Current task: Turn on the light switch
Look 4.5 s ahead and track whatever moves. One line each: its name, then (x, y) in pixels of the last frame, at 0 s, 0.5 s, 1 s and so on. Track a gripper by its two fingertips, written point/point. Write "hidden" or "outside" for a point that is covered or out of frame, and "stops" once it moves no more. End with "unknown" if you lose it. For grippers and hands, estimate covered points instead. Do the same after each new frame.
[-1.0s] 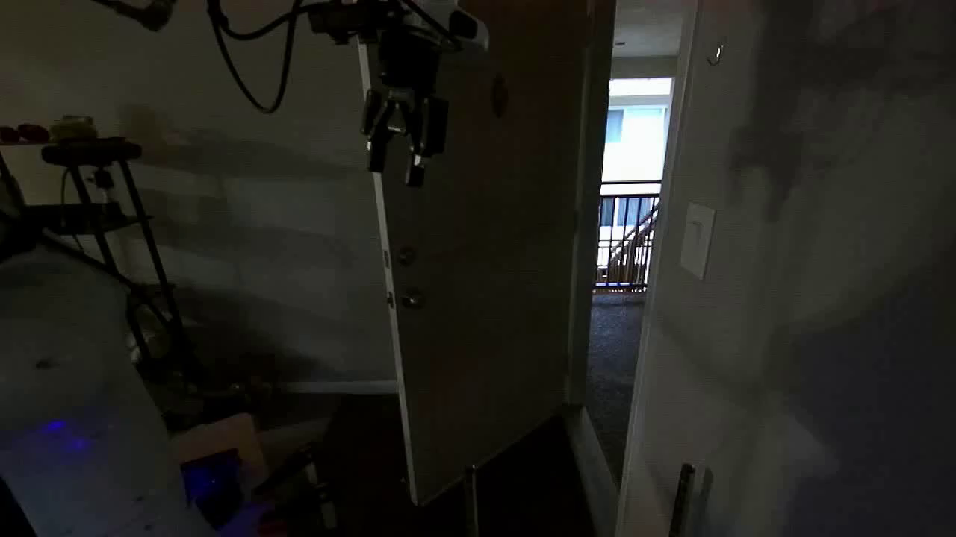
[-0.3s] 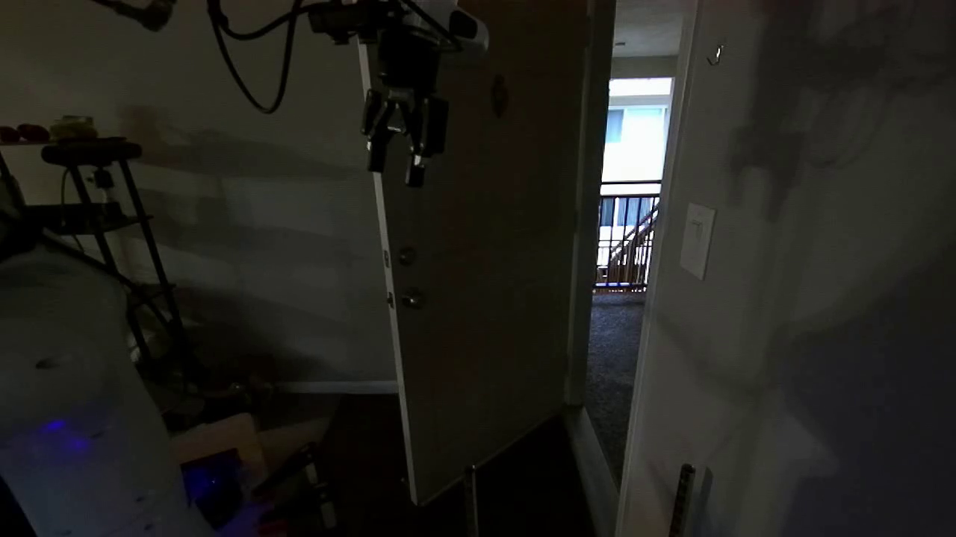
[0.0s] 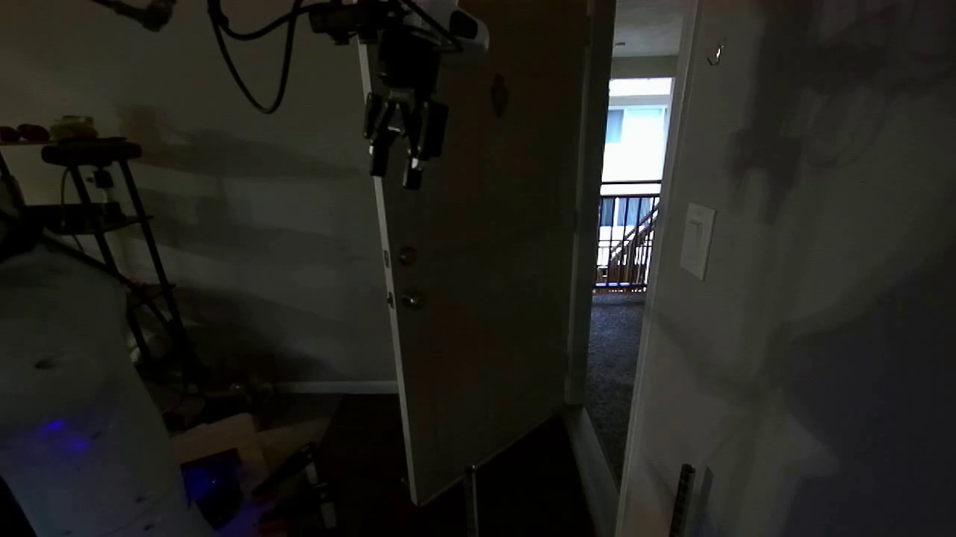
black two-finger gripper: (378, 175)/(411, 188) (438, 222)/(455, 234) (529, 240)/(532, 252) (596, 247)/(599, 260) (631, 251)/(640, 263) (649, 250)/(662, 261) (660, 245)/(674, 256) (661, 238)/(674, 248) (661, 231)/(675, 240) (662, 227)/(675, 234)

